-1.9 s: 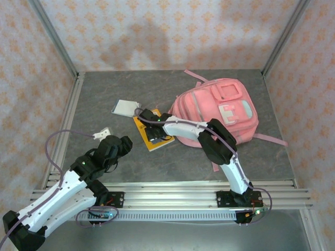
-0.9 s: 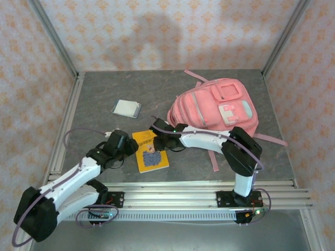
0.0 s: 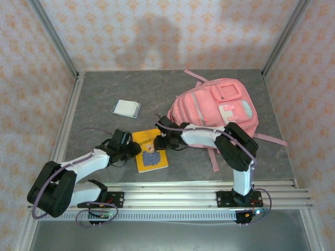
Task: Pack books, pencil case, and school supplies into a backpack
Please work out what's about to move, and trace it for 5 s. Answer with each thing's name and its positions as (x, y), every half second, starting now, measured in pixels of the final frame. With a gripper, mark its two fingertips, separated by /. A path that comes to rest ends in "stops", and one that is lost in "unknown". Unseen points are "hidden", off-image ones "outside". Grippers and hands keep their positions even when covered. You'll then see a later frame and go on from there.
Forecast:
yellow picture book: (150, 151) (151, 148) (152, 146) (158, 136) (162, 124) (155, 126) (148, 127) (141, 129) (142, 135) (145, 137) (148, 139)
robot's left gripper: (138, 153)/(142, 151) (140, 151)/(143, 149) (142, 149)/(144, 148) (138, 152)/(146, 147) (138, 144)/(144, 132) (140, 138)/(142, 127) (142, 126)/(143, 124) (132, 130)/(133, 129) (131, 134)/(132, 132) (133, 136)/(135, 135) (136, 136)/(137, 134)
robot's right gripper: (153, 151)/(159, 149) (153, 150)/(158, 150) (150, 151)/(154, 152) (154, 144)/(156, 144) (156, 131)/(158, 131) (147, 125)/(149, 126) (146, 127)/(147, 129) (161, 119)/(168, 123) (171, 117)/(179, 115) (171, 125)/(178, 120) (178, 121)/(178, 121)

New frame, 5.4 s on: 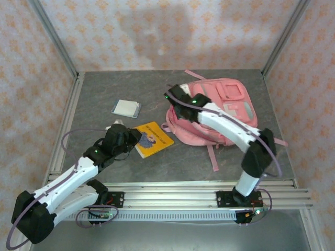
yellow picture book: (151, 140) (162, 128) (176, 117) (197, 111) hidden hidden hidden hidden hidden hidden hidden
white notepad in plastic wrap: (126, 108) (126, 108) (126, 108) (126, 108) (126, 108) (126, 108) (126, 109) (127, 110) (127, 112) (139, 127) (152, 152)
robot's left gripper: (141, 136)/(142, 135) (151, 127)/(152, 126) (169, 110)/(170, 109) (188, 108)/(189, 107) (214, 101)/(219, 97) (195, 107)/(203, 102) (161, 100)/(168, 94) (137, 97)/(144, 91) (137, 110)/(142, 104) (145, 127)/(150, 120) (152, 147)/(160, 142)
robot's right gripper: (182, 110)/(182, 110) (195, 108)/(195, 108) (195, 106)/(195, 106) (194, 102)/(194, 102) (193, 97)/(193, 97) (197, 97)/(197, 97) (193, 106)/(194, 106) (187, 113)/(197, 114) (188, 117)/(199, 118) (176, 127)/(186, 126) (173, 134)/(182, 133)

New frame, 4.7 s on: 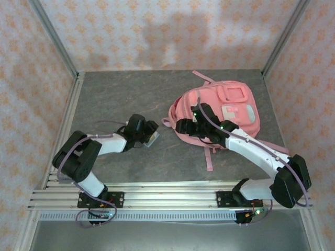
white notepad in plastic wrap: (144, 134) (152, 151) (152, 151) (152, 151) (153, 152) (151, 154) stops
robot's left gripper: (154, 135)/(159, 129) (140, 134)/(149, 128) (137, 147)/(146, 142) (139, 158)/(139, 158) (144, 166)/(144, 166) (137, 160)/(137, 160) stops
robot's right gripper: (174, 131)/(184, 130) (169, 138)/(175, 137) (159, 149)/(161, 148) (149, 135)/(153, 133) (147, 139)/(152, 136) (157, 143)/(163, 141) (162, 148)/(168, 146) (156, 148)/(163, 145) (154, 152)/(160, 150) (153, 153)/(158, 152) (150, 154)/(155, 154)

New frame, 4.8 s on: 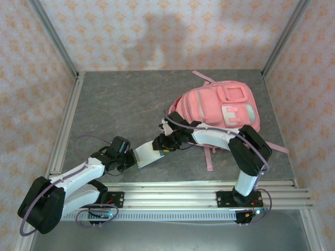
white notepad in plastic wrap: (149, 154) (150, 155) (157, 144) (157, 143) (156, 142) (153, 143) (149, 148) (149, 150) (148, 152) (154, 136) (162, 116)
pink backpack: (215, 114) (215, 114) (215, 114) (215, 114) (215, 114) (215, 114) (215, 114) (215, 114) (215, 114) (208, 115) (200, 115)
robot's left gripper: (137, 162)/(137, 162) (136, 162)/(136, 162) (132, 153)/(136, 151) (140, 150)/(148, 143) (147, 145)/(151, 139) (147, 141)/(147, 140) (140, 147)/(141, 147) (140, 149)/(141, 148) (140, 151)/(141, 150) (141, 142)/(142, 141) (152, 115)/(153, 114)
robot's right gripper: (151, 153)/(156, 152) (150, 155)/(154, 155) (157, 145)/(158, 145) (159, 144)/(161, 144) (158, 144)/(159, 144) (159, 143)/(162, 142) (172, 116)/(185, 112) (183, 113)/(196, 107) (187, 113)/(189, 112) (199, 97)/(199, 97) (194, 95)/(194, 95)

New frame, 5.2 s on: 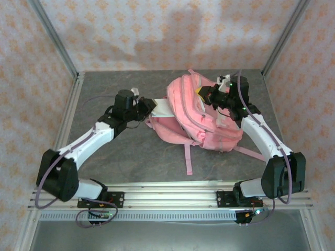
pink backpack: (197, 115) (198, 115) (196, 116) (194, 116) (191, 117) (191, 119) (191, 120) (191, 120) (191, 119) (190, 118) (188, 116)
robot's left gripper: (157, 107)/(158, 106) (185, 104)/(186, 103) (193, 111)/(201, 105) (166, 118)/(179, 110) (159, 118)/(171, 110) (144, 137)/(157, 131) (146, 150)/(159, 147) (162, 155)/(176, 157) (172, 155)/(186, 159) (175, 157)/(188, 161) (176, 152)/(188, 155)
robot's right gripper: (193, 94)/(193, 94) (192, 94)/(192, 94) (189, 95)/(189, 95) (187, 97)/(187, 97) (186, 100)/(186, 100) (175, 107)/(175, 107) (186, 108)/(193, 110) (207, 144)/(215, 152) (208, 147)/(210, 151) (205, 145)/(205, 145) (200, 145)/(200, 145)

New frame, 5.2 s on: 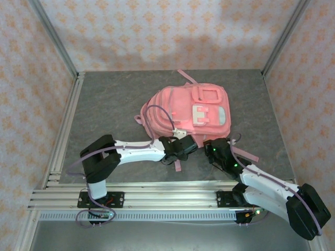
robot's left gripper: (176, 151)/(186, 154) (175, 150)/(184, 152) (178, 149)/(180, 149) (179, 153)/(181, 153) (176, 154)/(178, 155) (176, 155)/(178, 155) (178, 156)/(180, 156) (187, 159)/(188, 159) (182, 158)/(183, 158) (180, 157)/(181, 157) (183, 158)/(185, 159)
robot's right gripper: (200, 145)/(200, 145) (198, 145)/(198, 145) (198, 144)/(198, 144) (199, 146)/(199, 146) (202, 148)/(202, 148) (197, 143)/(203, 151) (191, 147)/(197, 153) (200, 142)/(200, 142) (201, 142)/(201, 142) (204, 139)/(204, 140) (198, 143)/(201, 150)

